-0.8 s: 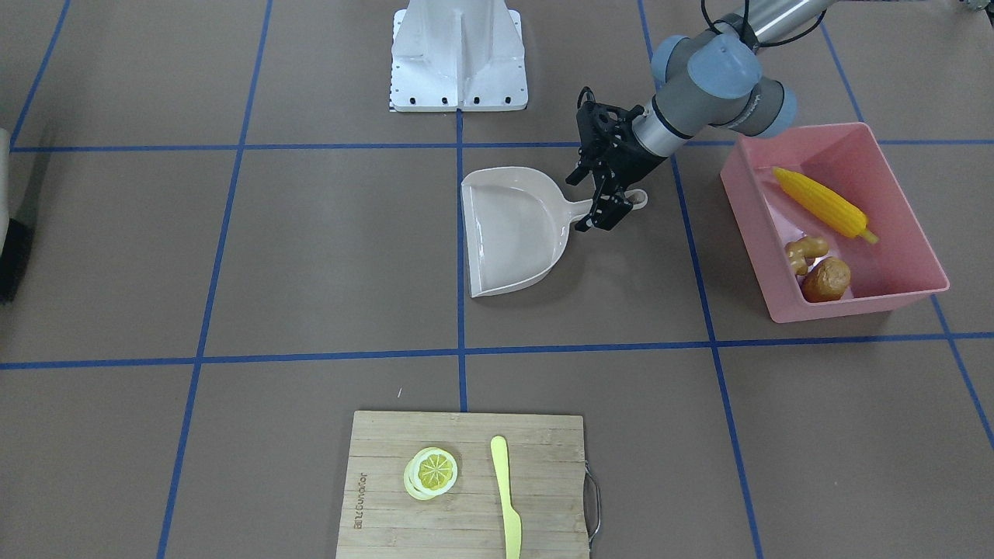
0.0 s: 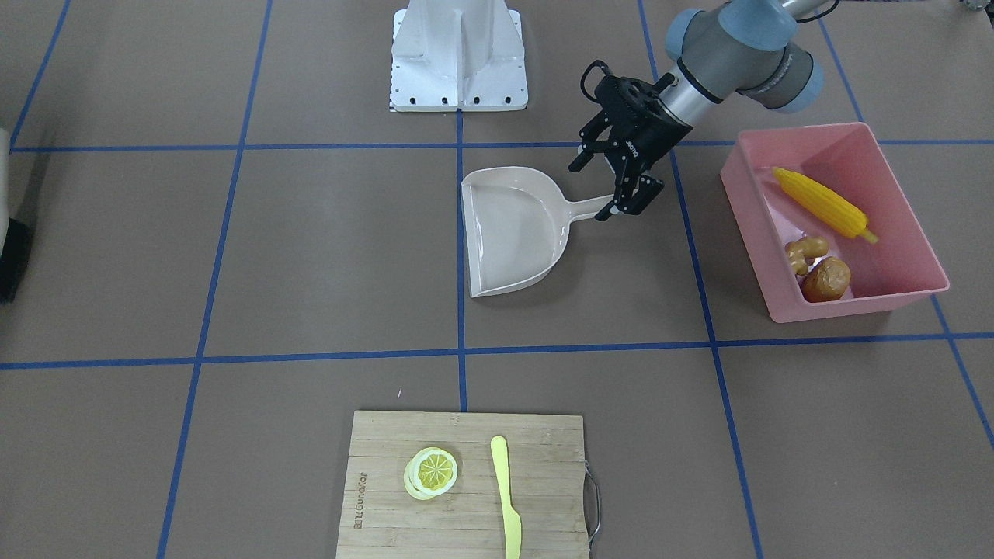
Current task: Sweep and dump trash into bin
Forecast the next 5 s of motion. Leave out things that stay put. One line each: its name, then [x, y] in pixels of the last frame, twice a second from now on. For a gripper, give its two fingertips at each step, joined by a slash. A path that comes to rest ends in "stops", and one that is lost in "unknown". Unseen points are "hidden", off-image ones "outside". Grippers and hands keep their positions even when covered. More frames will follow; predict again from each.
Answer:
robot's left gripper: [604, 225]/[575, 181] [660, 257]/[612, 218] [813, 273]/[753, 240] [946, 240]/[887, 226] outside/[991, 172] outside outside outside outside stops

